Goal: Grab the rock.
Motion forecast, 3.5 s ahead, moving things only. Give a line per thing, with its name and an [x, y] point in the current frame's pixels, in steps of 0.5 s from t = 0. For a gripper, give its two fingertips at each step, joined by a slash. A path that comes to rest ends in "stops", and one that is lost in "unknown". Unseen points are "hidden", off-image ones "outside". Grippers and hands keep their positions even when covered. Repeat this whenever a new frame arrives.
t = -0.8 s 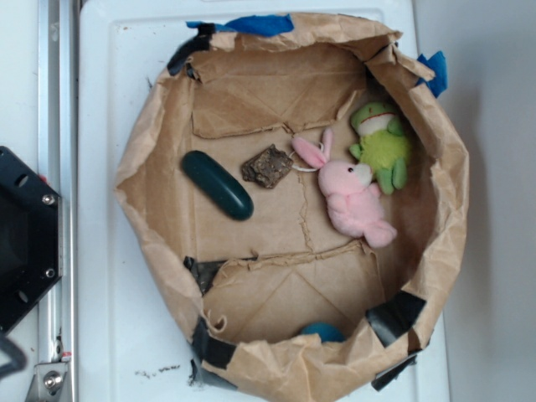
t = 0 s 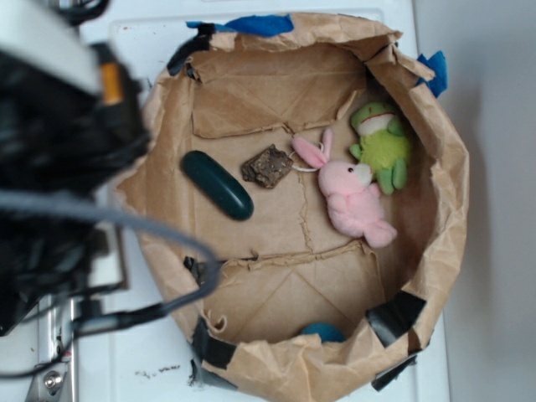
blue ball: [322, 344] [322, 344] [322, 344] [320, 343] [313, 337] [306, 334] [303, 337] [301, 341]
black robot gripper: [95, 239]/[97, 151] [240, 205]/[246, 128] [271, 200]/[276, 134] [268, 191]/[270, 139] [271, 185]/[264, 146] [270, 184]/[261, 150] [254, 185]/[245, 151] [229, 182]/[228, 146]

